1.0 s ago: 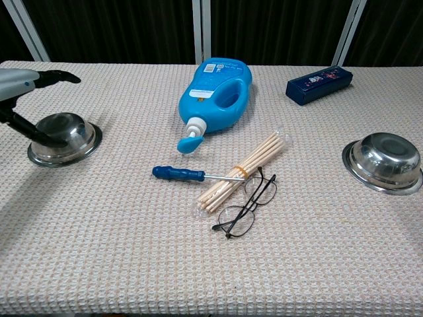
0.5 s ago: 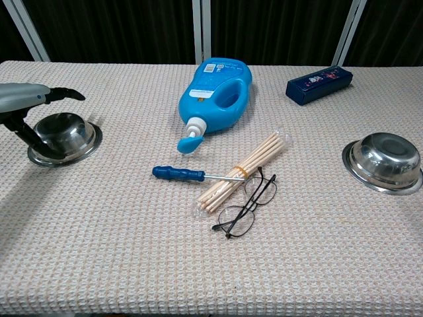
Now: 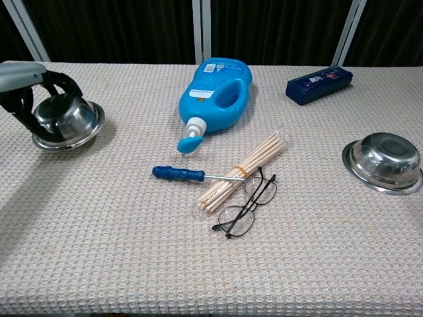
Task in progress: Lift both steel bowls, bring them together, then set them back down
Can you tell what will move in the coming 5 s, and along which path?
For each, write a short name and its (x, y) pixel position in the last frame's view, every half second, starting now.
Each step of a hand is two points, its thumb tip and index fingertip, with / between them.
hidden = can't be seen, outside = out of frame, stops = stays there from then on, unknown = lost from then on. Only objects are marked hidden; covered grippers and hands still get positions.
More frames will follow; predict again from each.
steel bowl: (68, 123) (20, 34) (28, 52) (33, 58) (35, 61) (35, 59) (65, 18) hidden hidden hidden hidden
steel bowl: (383, 163) (383, 163) (383, 163) (383, 163) (383, 163) (389, 151) (372, 50) hidden hidden hidden hidden
left robot hand: (62, 139)/(81, 94) (15, 63)/(7, 0) (23, 79)/(20, 7) (27, 82)/(27, 13) (30, 85)/(30, 17) (30, 83)/(30, 15) (70, 36)/(59, 0) outside outside outside outside
right robot hand: outside outside (403, 157)/(371, 104) (398, 177)/(364, 124) (387, 182)/(356, 131) (391, 168)/(371, 121) (366, 62)/(377, 7) outside outside outside outside

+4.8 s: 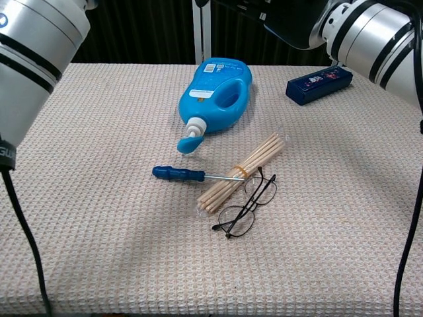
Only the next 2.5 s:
steel bowl: hidden hidden hidden (80, 98) (63, 140) (72, 137)
steel bowl: hidden hidden hidden (394, 74) (407, 148) (394, 160)
left robot hand: outside outside outside (72, 117)/(90, 62) (40, 151)/(74, 90) (29, 139)/(63, 65)
right robot hand: outside outside outside (395, 87)/(401, 42) (422, 155)/(412, 106) outside

